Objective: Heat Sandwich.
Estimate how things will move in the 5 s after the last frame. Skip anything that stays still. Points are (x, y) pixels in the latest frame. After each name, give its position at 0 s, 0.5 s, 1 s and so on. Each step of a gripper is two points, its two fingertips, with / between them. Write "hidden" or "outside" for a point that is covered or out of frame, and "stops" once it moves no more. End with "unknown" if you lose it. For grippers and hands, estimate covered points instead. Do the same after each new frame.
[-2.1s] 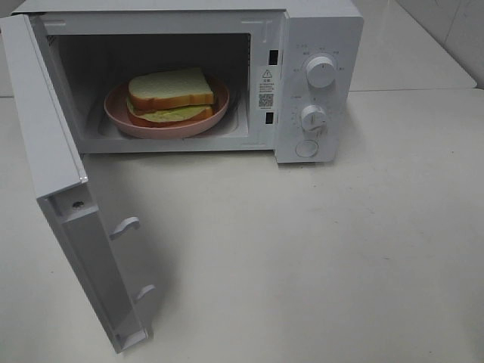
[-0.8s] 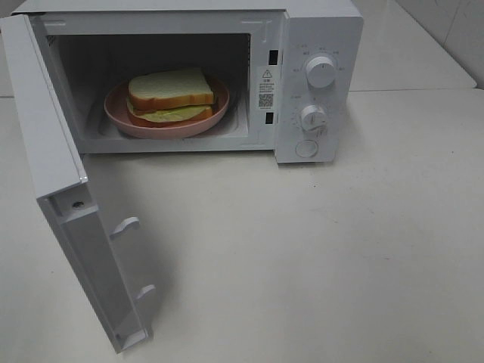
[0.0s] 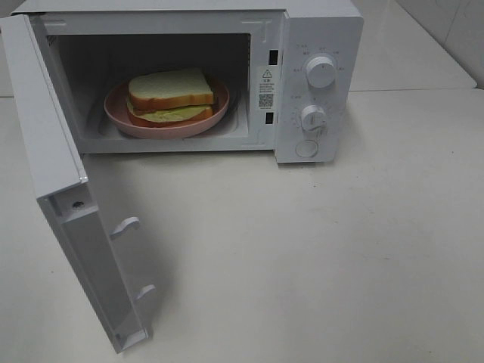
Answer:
white microwave door: (71, 181) (71, 181) (71, 181) (71, 181) (71, 181) (71, 181) (71, 181) (71, 181) (71, 181) (78, 179) (125, 147)
left gripper: outside outside outside outside outside outside outside outside outside (21, 111)/(26, 116) (73, 114)/(79, 119)

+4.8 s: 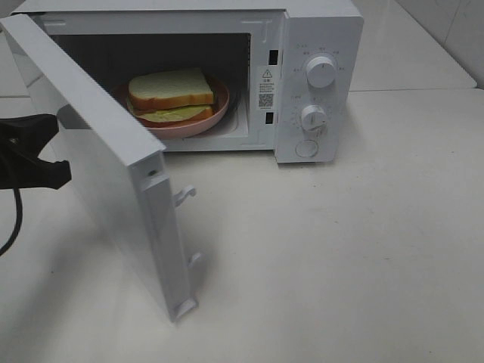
white microwave door: (111, 161) (147, 126) (156, 104) (156, 99) (156, 94) (156, 89) stops
left gripper: (50, 119)/(56, 124) (107, 107)/(113, 110) (161, 82)/(169, 84) (186, 78)/(193, 80) (210, 74)/(218, 76) (230, 70)/(238, 73) (213, 72)/(220, 75) (217, 104)/(224, 107) (178, 143)/(185, 143) (133, 182)/(139, 179) outside

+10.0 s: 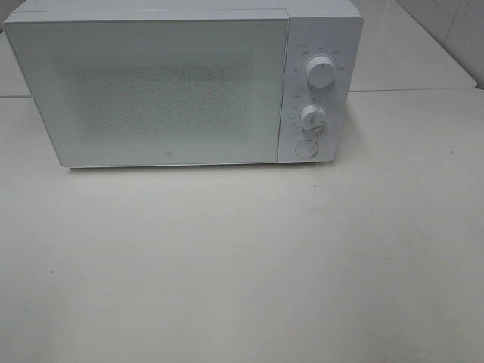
right gripper: outside outside (479, 90)/(482, 88) (455, 85)/(461, 82) (407, 89)/(415, 87) (360, 104)/(368, 102) (338, 120)/(348, 119) (316, 121)/(333, 121) (298, 119)/(326, 119) stops

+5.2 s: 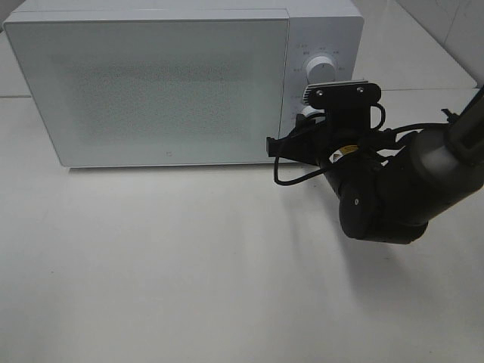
right gripper: (300, 119)/(324, 119) (301, 116)/(324, 121) (306, 109)/(321, 127) (311, 107)/(316, 129) (313, 107)/(313, 130) (314, 107)/(311, 130) (316, 105)/(310, 138) (318, 101)/(309, 154) (317, 101)/(312, 168) (324, 113)/(328, 178) (314, 126)/(328, 177)

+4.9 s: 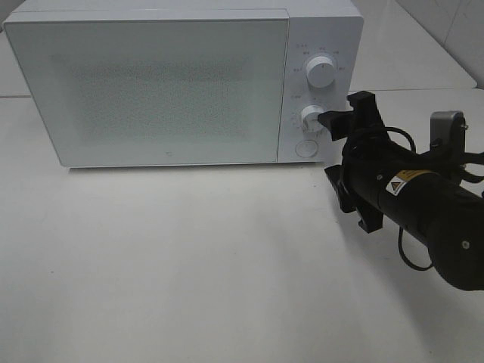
right gripper: (320, 118)/(327, 172) (301, 163)/(323, 196) (311, 219)/(326, 234) (340, 277)/(350, 296) (401, 312)/(416, 335) outside outside outside outside outside outside

